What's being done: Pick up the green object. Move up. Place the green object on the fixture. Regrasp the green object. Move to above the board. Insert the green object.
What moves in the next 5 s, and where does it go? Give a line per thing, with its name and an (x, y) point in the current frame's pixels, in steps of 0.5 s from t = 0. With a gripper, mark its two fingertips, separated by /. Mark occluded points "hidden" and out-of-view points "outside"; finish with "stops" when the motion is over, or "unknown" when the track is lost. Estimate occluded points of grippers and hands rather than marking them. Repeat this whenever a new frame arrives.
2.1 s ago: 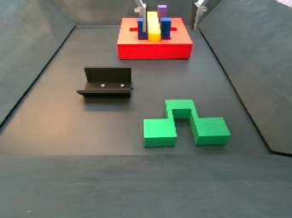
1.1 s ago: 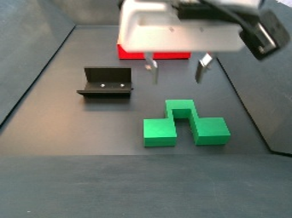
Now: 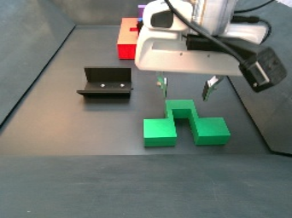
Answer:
green arch-shaped block: (186, 124) (186, 124) (186, 124) (186, 124) (184, 123) (182, 122) (182, 121) (180, 118) (179, 101) (165, 75) (142, 44)
gripper: (163, 95)/(201, 98) (164, 105)/(202, 107) (157, 107)/(194, 109) (158, 106)/(194, 108) (169, 109)/(185, 109) (168, 106)/(184, 107) (168, 106)/(184, 106) (166, 103)/(182, 104) (170, 82)/(187, 83) (153, 64)/(172, 65) (134, 28)/(154, 28)

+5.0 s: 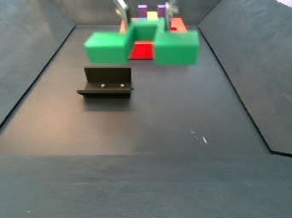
green arch-shaped block: (142, 44) (121, 28) (102, 21) (93, 26) (97, 43) (101, 60) (105, 72) (104, 72) stops
gripper: (134, 28)/(154, 28) (119, 9)/(138, 11) outside/(120, 2) outside/(108, 2) (92, 25)/(109, 29) (97, 41)/(112, 44) (100, 54)/(115, 56) (97, 53)/(112, 56) (85, 52)/(118, 57) (76, 30)/(113, 38) (68, 26)/(107, 32)

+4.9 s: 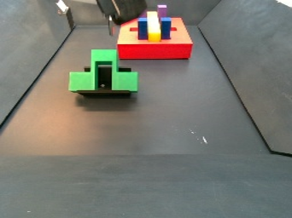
gripper: (70, 26)/(108, 32) (63, 24)/(102, 30) (59, 19)/(97, 26) (62, 16)/(98, 22) (71, 28)/(107, 31) (76, 32)/(111, 35) (88, 40)/(122, 42) (88, 43)/(121, 45) (87, 48)/(120, 50) (86, 53)/(118, 54) (86, 58)/(119, 59)

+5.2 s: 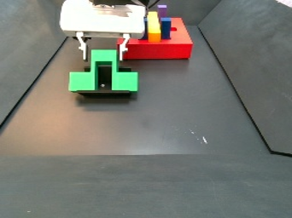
green arch-shaped block: (104, 74) (102, 73) (100, 73) (102, 70) (100, 65) (97, 58) hidden hidden hidden hidden hidden
gripper: (86, 60)/(119, 61) (84, 63)/(117, 64) (93, 63)/(108, 63) (96, 60)/(111, 60) (95, 59)/(110, 60) (86, 25)/(103, 26) outside outside outside outside outside

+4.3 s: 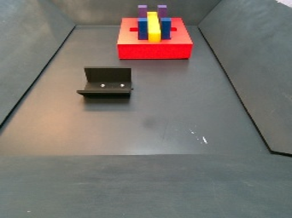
green arch-shaped block: hidden hidden hidden (144, 1) (147, 3) (149, 5) (152, 7) (154, 8) (155, 9) (155, 11) (154, 13)
gripper: outside outside outside outside outside outside outside outside outside outside/(161, 0) (148, 1)/(159, 2)

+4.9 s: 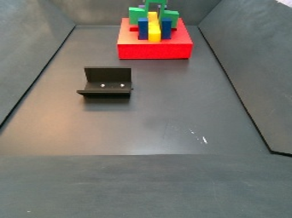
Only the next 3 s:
green arch-shaped block: (154, 13) (154, 14) (154, 16) (154, 18) (154, 21) (154, 25) (154, 27)
gripper: (148, 0)/(159, 1) (147, 2)/(159, 3) (147, 4)/(158, 5) (148, 6)/(159, 7) (148, 9)/(159, 9) (147, 16)/(158, 17) (146, 21)/(157, 21)

